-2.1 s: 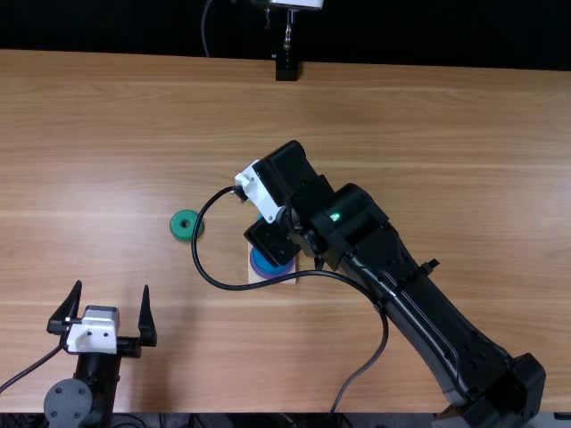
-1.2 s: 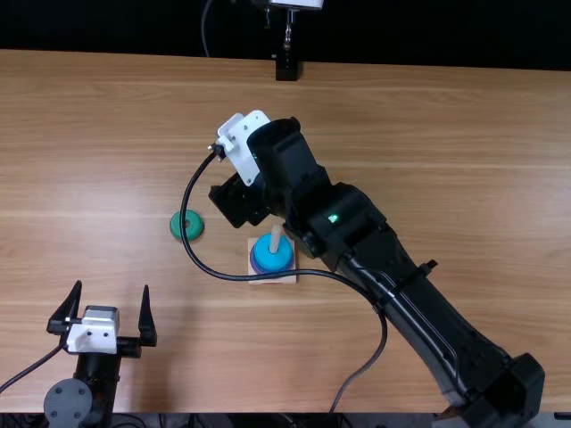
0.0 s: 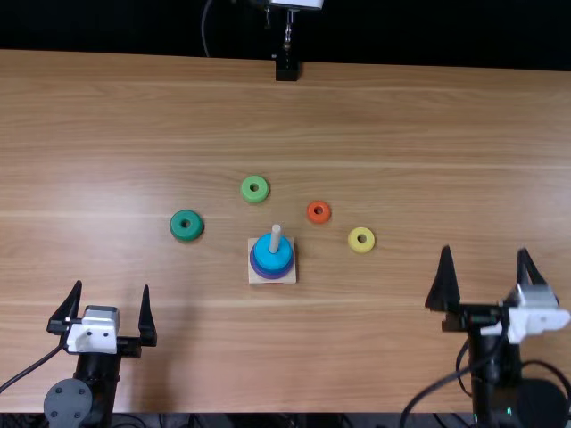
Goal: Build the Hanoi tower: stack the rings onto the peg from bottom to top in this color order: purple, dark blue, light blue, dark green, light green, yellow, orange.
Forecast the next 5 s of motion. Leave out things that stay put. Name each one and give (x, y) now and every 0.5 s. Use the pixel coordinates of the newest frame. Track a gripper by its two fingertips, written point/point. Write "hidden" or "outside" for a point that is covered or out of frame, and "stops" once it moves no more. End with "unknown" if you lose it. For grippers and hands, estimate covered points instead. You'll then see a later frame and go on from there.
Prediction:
robot's left gripper: (84, 282)/(146, 286) (84, 282)/(146, 286) (84, 282)/(146, 286) (84, 282)/(146, 286) (83, 282)/(146, 286) (82, 281)/(145, 285) (71, 263)/(138, 267) (61, 216)/(133, 222) (110, 174)/(172, 187) (141, 181)/(194, 193) (151, 194)/(200, 212)
robot's right gripper: (447, 249)/(520, 250) (430, 279)/(492, 283) (422, 288)/(482, 292) stops

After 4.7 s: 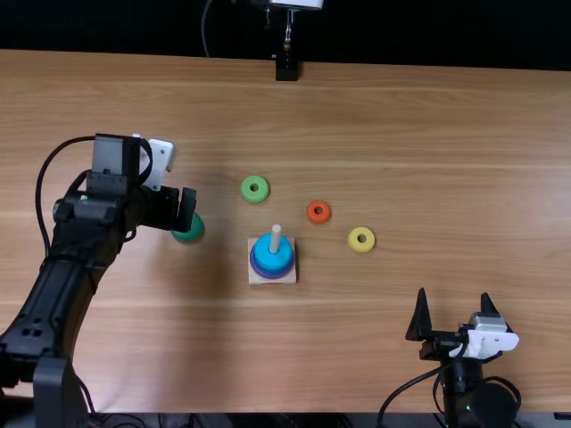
robot's left gripper: (142, 191)/(194, 202) (155, 200)/(202, 220) (162, 210)/(208, 231) (163, 216)/(207, 237) (178, 221)/(205, 235) (174, 204)/(203, 219) (200, 205)/(232, 224) (223, 216)/(258, 236) (247, 207)/(281, 227) (255, 215)/(290, 234) (259, 216)/(293, 235)

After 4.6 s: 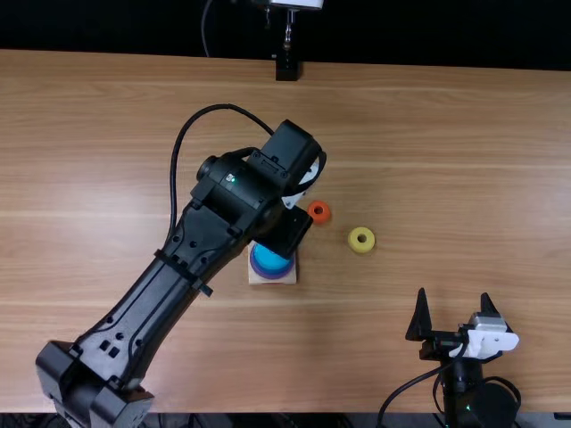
robot's left gripper: (257, 216)/(292, 235) (259, 216)/(293, 235) (260, 217)/(293, 236) (252, 222)/(294, 245) (265, 162)/(316, 187) (230, 121)/(284, 140) (232, 148)/(278, 170) (229, 169)/(273, 191) (228, 176)/(272, 198) (238, 182)/(262, 195) (223, 183)/(249, 195)

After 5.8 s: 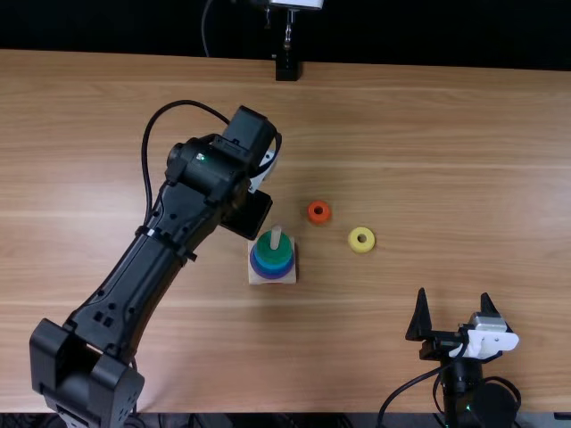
robot's left gripper: (220, 205)/(251, 219) (234, 209)/(266, 224) (251, 212)/(284, 226) (260, 218)/(293, 232) (261, 217)/(294, 230) (258, 223)/(291, 236) (257, 224)/(292, 238) (261, 210)/(309, 230) (178, 153)/(244, 165) (75, 217)/(142, 216) (98, 282)/(154, 282)

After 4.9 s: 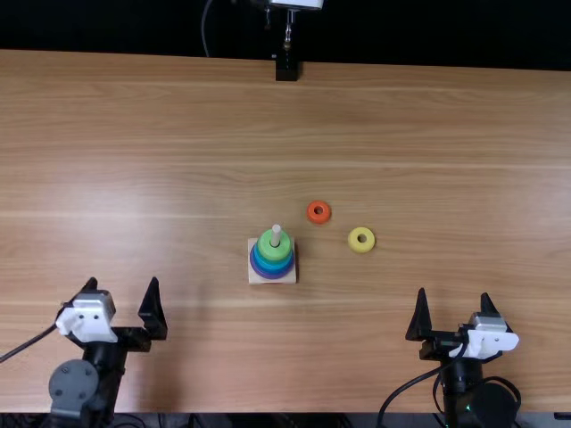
robot's left gripper: (97, 277)/(155, 277) (88, 282)/(149, 286) (82, 283)/(145, 286) stops
robot's right gripper: (423, 288)/(483, 291) (423, 288)/(483, 291) (423, 288)/(483, 291) (423, 288)/(483, 291) (423, 288)/(483, 291) (460, 264)/(533, 268) (415, 198)/(482, 194) (338, 223)/(390, 210) (326, 219)/(376, 205) (331, 230)/(378, 219) (331, 237)/(378, 226)

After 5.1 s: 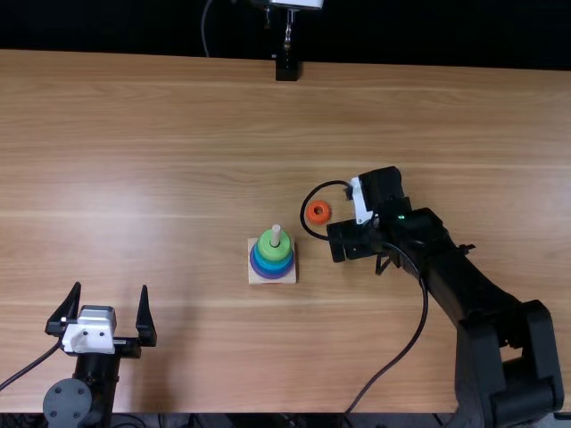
robot's right gripper: (331, 239)/(378, 227) (336, 238)/(373, 229) (342, 236)/(367, 230) (349, 248)/(374, 242) (352, 234)/(378, 228) (338, 202)/(366, 194) (318, 204)/(347, 192) (284, 221)/(311, 205) (278, 222)/(306, 207) (272, 220)/(300, 205) (269, 219)/(296, 204)

